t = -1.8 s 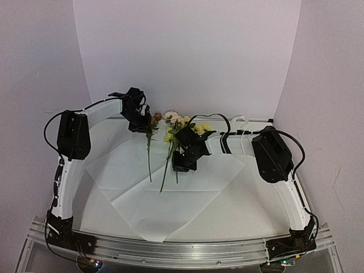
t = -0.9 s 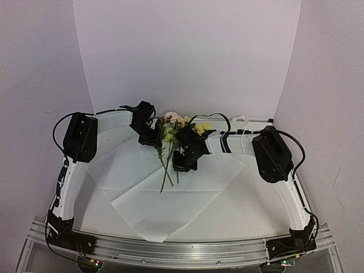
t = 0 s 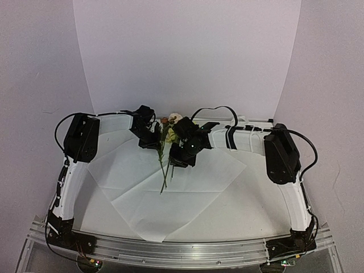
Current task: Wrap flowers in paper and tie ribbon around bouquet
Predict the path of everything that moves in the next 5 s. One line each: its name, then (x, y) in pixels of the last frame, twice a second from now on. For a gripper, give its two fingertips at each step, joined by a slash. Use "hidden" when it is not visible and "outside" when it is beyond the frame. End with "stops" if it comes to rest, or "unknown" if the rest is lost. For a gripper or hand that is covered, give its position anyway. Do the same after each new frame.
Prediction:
yellow flower stem: (183, 136) (187, 141) (188, 141) (188, 141) (188, 141) (188, 141) (188, 141) (189, 140) stops
white wrapping paper: (162, 180) (162, 180) (162, 180) (162, 180) (162, 180) (162, 179) (162, 178) (163, 169) (163, 167) stops
left gripper: (159, 150)/(162, 148) (156, 151)/(164, 148) (153, 142)/(160, 139) (149, 148)/(152, 145) (141, 157)/(144, 154) (135, 156)/(137, 153) (129, 155)/(132, 152) (129, 143)/(131, 141) (138, 147)/(140, 145) (139, 160)/(142, 157) (140, 173)/(143, 170)
right gripper: (171, 164)/(175, 166) (170, 170)/(183, 175) (179, 183)/(194, 189) (179, 208)/(194, 217) (169, 224)/(181, 235) (163, 227)/(172, 236) (159, 222)/(163, 224) (166, 184)/(168, 187) (171, 156)/(173, 158) (173, 154)/(175, 156) (175, 153)/(178, 156)

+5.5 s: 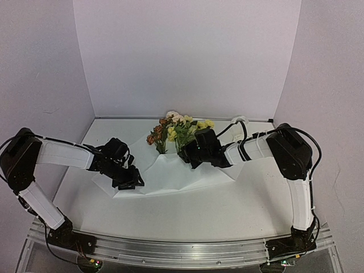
left gripper: (142, 187)/(144, 184) (144, 193)/(147, 191) (145, 194)/(148, 192) (141, 190)/(144, 189) (138, 188)/(141, 187) (137, 188)/(139, 187) (136, 188)/(139, 187) (135, 189)/(138, 187) (141, 189)/(144, 188) (148, 190)/(150, 188) (154, 190)/(157, 189)
right gripper: (177, 153)/(180, 156) (180, 156)/(183, 159) (183, 148)/(187, 155) (172, 162)/(176, 167) (174, 183)/(177, 185) (181, 187)/(185, 189) (183, 185)/(186, 187) (185, 183)/(188, 185) (182, 183)/(185, 185) (178, 183)/(181, 186) (174, 184)/(177, 186)

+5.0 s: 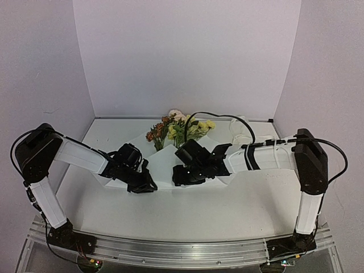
left gripper: (155, 191)/(158, 189) (154, 189)/(157, 188) (154, 188)/(156, 186) (152, 187)/(155, 185) (150, 186)/(153, 184) (150, 185)/(152, 183) (150, 185)/(152, 183) (146, 186)/(149, 184) (143, 187)/(145, 185) (140, 187)/(142, 185) (139, 187)/(142, 185)
right gripper: (173, 184)/(176, 186) (173, 189)/(176, 191) (172, 191)/(175, 194) (172, 191)/(175, 194) (172, 191)/(175, 193) (172, 192)/(175, 194) (173, 193)/(176, 195) (182, 191)/(184, 194) (192, 189)/(195, 192) (197, 185)/(200, 187) (195, 176)/(198, 178)

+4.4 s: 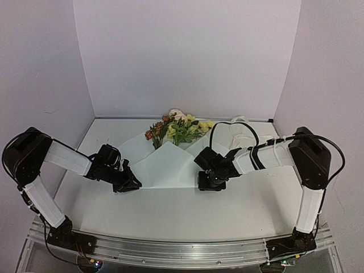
left gripper: (140, 187)/(142, 185) (139, 187)/(142, 185) (139, 187)/(142, 185) (125, 184)/(128, 182) (114, 185)/(117, 182) (104, 185)/(106, 183) (133, 174)/(135, 172) (152, 169)/(155, 167) (163, 168)/(165, 166) (172, 168)/(174, 167) (175, 171)/(178, 169)
right gripper: (198, 188)/(201, 191) (194, 177)/(197, 179) (200, 178)/(203, 181) (200, 177)/(204, 180) (200, 177)/(204, 180) (200, 177)/(204, 180) (211, 181)/(218, 187) (217, 181)/(224, 189) (217, 178)/(222, 184) (218, 176)/(221, 180) (222, 179)/(224, 182)

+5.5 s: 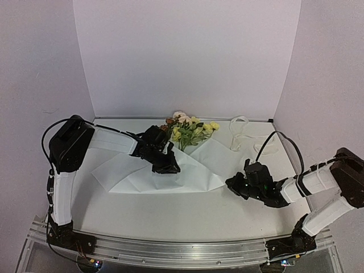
white wrapping paper: (166, 167) (164, 168) (163, 169) (162, 170) (160, 169) stops
left gripper: (178, 173)/(181, 171) (184, 174)/(187, 172) (190, 175)/(193, 173) (195, 177)/(197, 175) (193, 177)/(196, 175) (168, 180)/(171, 178) (160, 186)/(163, 185) (159, 189)/(162, 187) (168, 161)/(171, 159) (171, 149)/(174, 147) (169, 152)/(172, 150)
right gripper: (225, 181)/(227, 184) (223, 180)/(225, 183) (222, 179)/(223, 182) (219, 177)/(220, 180) (211, 173)/(213, 176) (211, 174)/(212, 177) (198, 174)/(199, 177) (183, 173)/(184, 176) (176, 174)/(178, 177) (175, 176)/(177, 179) (179, 179)/(181, 182)

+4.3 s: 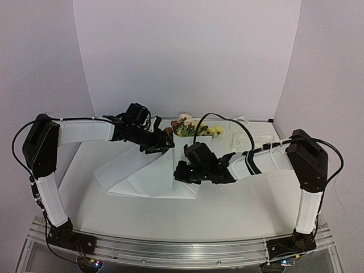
left gripper: (172, 148)/(175, 146) (170, 151)/(173, 149) (168, 153)/(171, 151) (167, 156)/(169, 154) (166, 155)/(168, 153) (168, 156)/(171, 154) (178, 174)/(181, 172) (178, 182)/(181, 180) stops
right gripper: (173, 174)/(175, 177) (177, 178)/(179, 181) (181, 181)/(183, 184) (184, 185)/(187, 187) (184, 189)/(187, 191) (184, 188)/(187, 191) (184, 188)/(187, 190) (186, 185)/(188, 188) (189, 172)/(192, 176) (201, 155)/(203, 159) (212, 137)/(213, 141)

